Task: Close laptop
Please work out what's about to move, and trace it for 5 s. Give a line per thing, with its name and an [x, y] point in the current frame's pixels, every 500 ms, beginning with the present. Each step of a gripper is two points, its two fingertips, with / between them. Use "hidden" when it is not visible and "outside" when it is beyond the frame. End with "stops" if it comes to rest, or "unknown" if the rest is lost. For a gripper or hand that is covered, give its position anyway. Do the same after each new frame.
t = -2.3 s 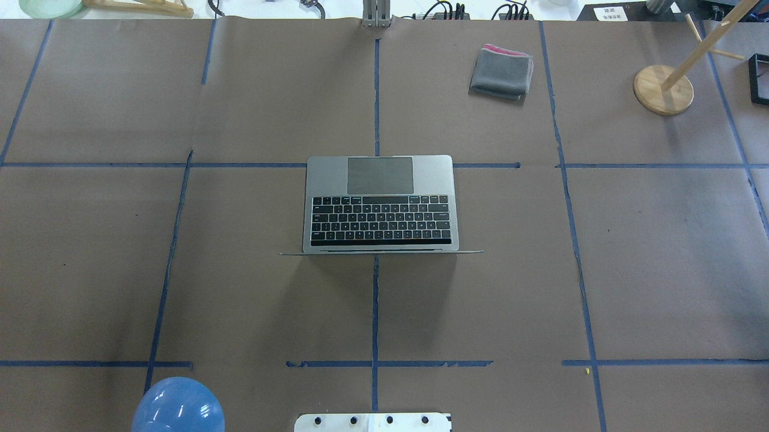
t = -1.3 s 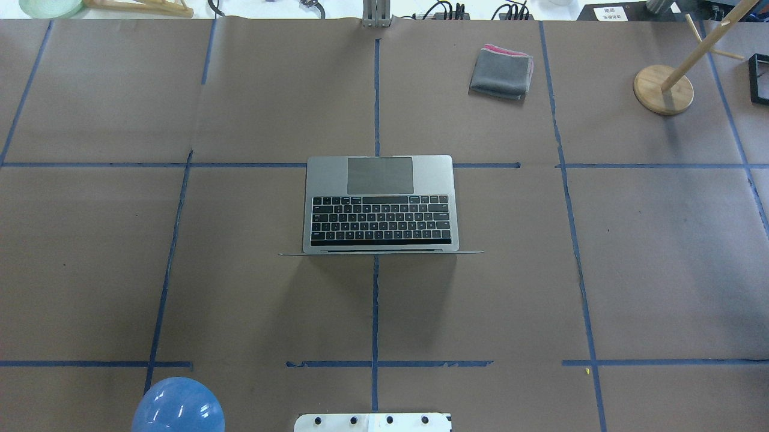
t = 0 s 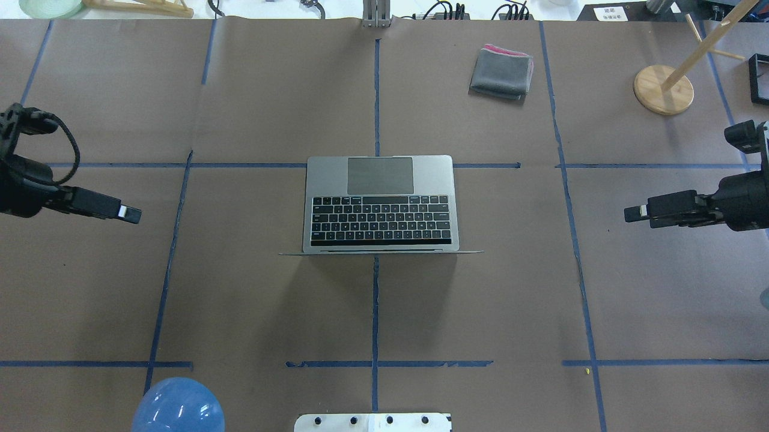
robot's left gripper: [105, 212]/[136, 216] [203, 250]/[224, 253] [253, 281]/[254, 281] [281, 272]/[282, 272] [292, 265]/[292, 264] [293, 264]/[294, 264] [294, 265]/[294, 265] [294, 264]/[294, 264] [292, 252]/[293, 252] [293, 228]/[294, 228] [302, 202]/[303, 202]
robot's right gripper: [626, 215]/[651, 220] [595, 249]/[608, 252] [562, 309]/[562, 309] [521, 306]/[522, 306] [505, 279]/[505, 279] [499, 288]/[499, 288] [472, 283]/[472, 283] [467, 266]/[467, 266] [460, 241]/[461, 241] [458, 220]/[458, 220] [452, 195]/[452, 195]

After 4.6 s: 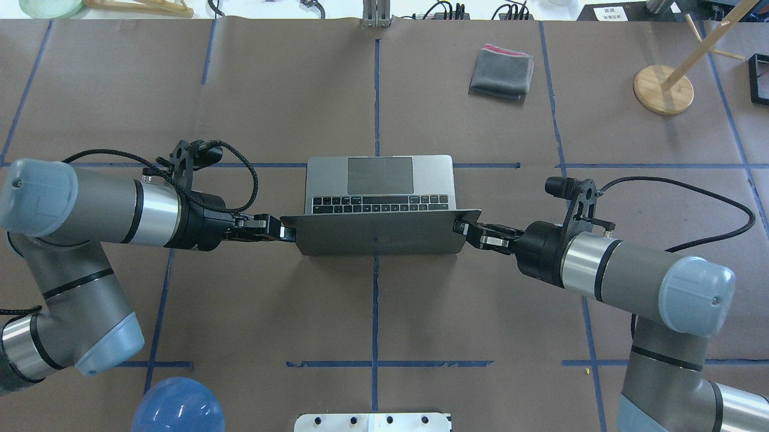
robot's left gripper: [294, 224]/[294, 224] [304, 198]/[304, 198] [306, 180]/[306, 180] [311, 171]/[311, 171] [312, 175]/[312, 175] [270, 165]/[283, 161] [140, 137]/[188, 142] outside/[0, 131] outside outside outside
robot's right gripper: [459, 217]/[459, 217] [449, 192]/[450, 192] [441, 171]/[441, 171] [440, 164]/[440, 164] [443, 164]/[443, 164] [475, 143]/[496, 149] [581, 129]/[628, 130] outside outside outside outside

